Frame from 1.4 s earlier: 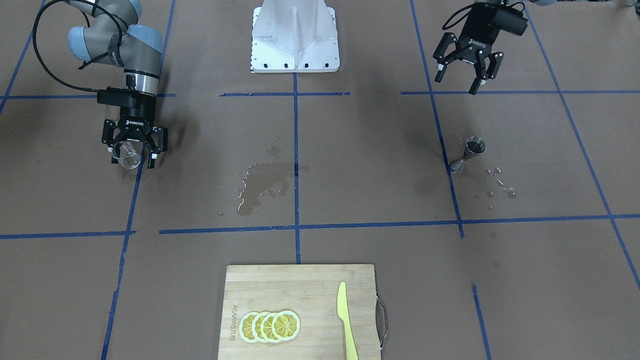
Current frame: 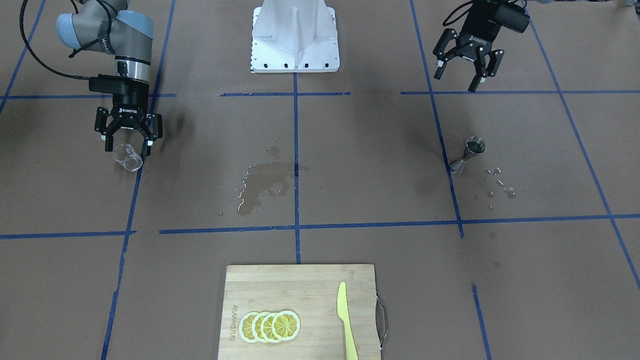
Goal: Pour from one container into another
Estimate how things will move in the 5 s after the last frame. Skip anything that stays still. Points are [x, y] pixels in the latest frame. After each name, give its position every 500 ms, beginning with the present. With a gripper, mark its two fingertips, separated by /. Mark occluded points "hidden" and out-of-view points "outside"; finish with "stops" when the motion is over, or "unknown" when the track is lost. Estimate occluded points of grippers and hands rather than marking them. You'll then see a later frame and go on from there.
robot's left gripper: [469, 92]/[437, 80] [467, 91]/[436, 78] [469, 83]/[438, 69] [492, 82]/[458, 65] [544, 85]/[505, 67] [631, 103]/[581, 88] outside outside outside outside outside
robot's right gripper: [146, 157]/[111, 152] [142, 134]/[106, 131] [133, 104]/[97, 102] [110, 77]/[66, 71] [71, 66]/[19, 62] outside outside outside outside outside outside

